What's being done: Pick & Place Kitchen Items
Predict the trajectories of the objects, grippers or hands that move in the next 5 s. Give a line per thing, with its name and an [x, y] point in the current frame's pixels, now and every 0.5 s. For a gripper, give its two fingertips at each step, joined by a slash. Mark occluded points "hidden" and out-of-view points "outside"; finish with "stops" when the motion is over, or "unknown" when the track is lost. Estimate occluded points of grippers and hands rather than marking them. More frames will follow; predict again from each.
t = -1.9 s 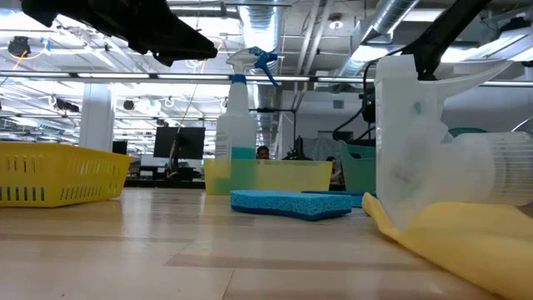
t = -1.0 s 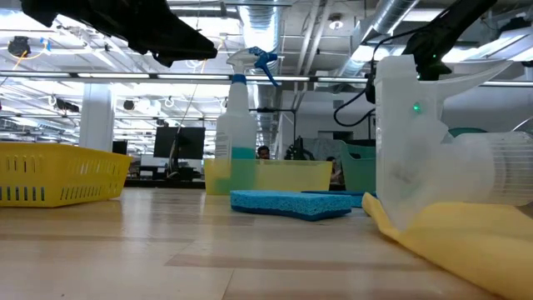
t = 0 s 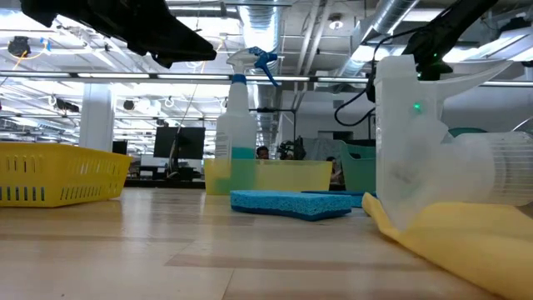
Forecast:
robot's right gripper: [406, 174]/[415, 173] [401, 138]/[412, 140] [397, 123]/[408, 126] [395, 116]/[408, 121] [394, 129]/[397, 130] [393, 130]/[393, 130] [386, 122]/[386, 122] [377, 104]/[377, 104] [391, 127]/[391, 127] [417, 155]/[423, 154] [425, 174]/[436, 172]

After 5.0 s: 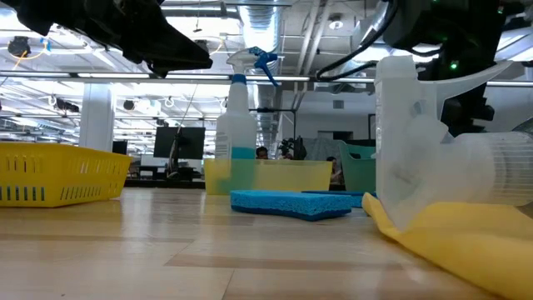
robot's left gripper: [215, 65]/[213, 59] [216, 63]/[214, 57] [216, 63]/[214, 57] [216, 63]/[214, 57] [216, 63]/[214, 57] [216, 63]/[214, 57] [213, 57]/[209, 50] [211, 7]/outside outside outside outside
robot's right gripper: [425, 174]/[436, 172] [426, 188]/[434, 187] [427, 195]/[435, 193] [436, 205]/[439, 202] [448, 200]/[448, 199] [433, 172]/[433, 172] [415, 87]/[415, 87] outside outside outside outside

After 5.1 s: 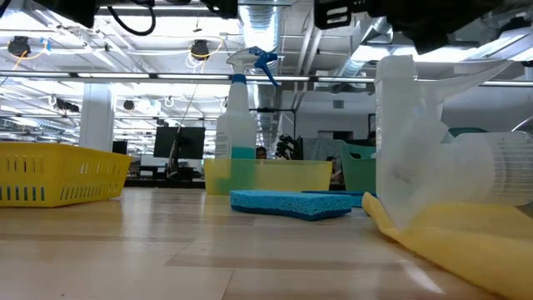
blue sponge: hidden hidden [310, 73] [301, 120] [281, 108] [261, 97] [259, 96] [259, 95] [257, 100] [255, 107] [252, 113]
robot's left gripper: outside [268, 30]/outside [263, 75]/[269, 52] [262, 79]/[268, 60] [251, 115]/[259, 100] [254, 111]/[262, 96] [255, 109]/[260, 99] [257, 104]/[257, 104] [256, 106]/[256, 106] [253, 109]/[253, 109] [250, 115]/[250, 115]
robot's right gripper: outside [331, 73]/[331, 73] [348, 76]/[348, 76] [335, 123]/[335, 123] [301, 97]/[301, 97] [295, 98]/[295, 98] [292, 98]/[292, 98] [292, 98]/[292, 98] [295, 99]/[286, 96] [299, 102]/[283, 94] [327, 118]/[313, 110]

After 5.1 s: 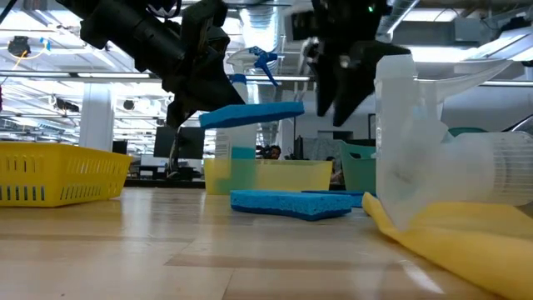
blue sponge: [252, 114] [248, 121] [245, 127] [246, 127] [247, 127] [196, 105] [131, 76] [126, 72] [162, 83] [184, 127] [201, 170]
robot's left gripper: [250, 115]/[250, 115] [242, 126]/[242, 126] [244, 125]/[244, 125] [247, 125]/[247, 125] [245, 126]/[245, 126] [213, 86]/[213, 86] [162, 59]/[162, 59] [139, 36]/[139, 36] [205, 45]/[205, 45] [222, 130]/[222, 130] [226, 153]/[226, 153]
robot's right gripper: [336, 125]/[322, 116] [361, 115]/[349, 110] [386, 64]/[379, 79] [388, 55]/[383, 77] [385, 60]/[383, 80] [385, 59]/[382, 79] [383, 52]/[380, 72] stops

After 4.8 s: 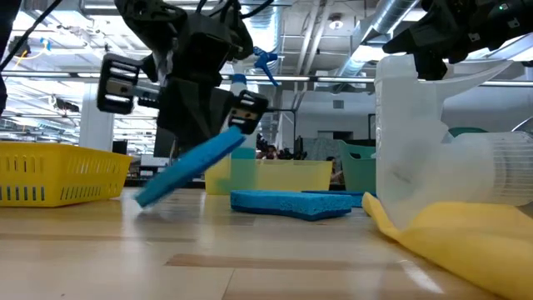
blue sponge: [191, 167] [217, 175] [243, 184] stops
robot's left gripper: [216, 148]/[216, 148] [250, 149]/[248, 150] [269, 144]/[250, 145] [265, 139]/[265, 131] [238, 112]/[250, 94] [270, 69]/[279, 43] [269, 73]/[275, 55] [282, 100]/[289, 81] [250, 140]/[266, 110] [236, 161]/[253, 133] [234, 181]/[250, 159]
robot's right gripper: [382, 50]/[379, 70] [384, 49]/[379, 69] [384, 49]/[379, 69] [385, 52]/[380, 72] [384, 51]/[380, 71] [383, 42]/[378, 64] [382, 37]/[377, 60] [385, 35]/[379, 60] [407, 31]/[395, 63] stops

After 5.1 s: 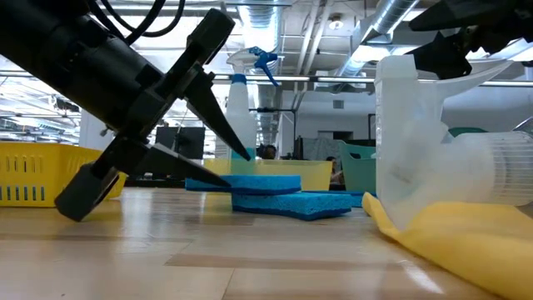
blue sponge: [243, 184] [243, 184] [246, 184] [254, 179] [273, 156] [284, 87] [241, 21] [154, 39] [128, 82] [130, 88] [127, 97]
robot's left gripper: [233, 182]/[250, 159] [229, 188]/[244, 169] [230, 196]/[244, 180] [232, 193]/[235, 190] [241, 163]/[241, 163] [266, 68]/[266, 68] [213, 33]/[213, 33] [151, 50]/[151, 50] [119, 76]/[119, 76] [134, 68]/[134, 68] [100, 88]/[100, 88]
robot's right gripper: [410, 27]/[396, 61] [412, 27]/[397, 61] [418, 22]/[401, 58] [418, 22]/[401, 58] [418, 22]/[401, 58] [418, 20]/[401, 56] [418, 19]/[401, 56] [416, 32]/[401, 64] [395, 45]/[390, 72] [381, 60]/[381, 82] [383, 70]/[383, 90]

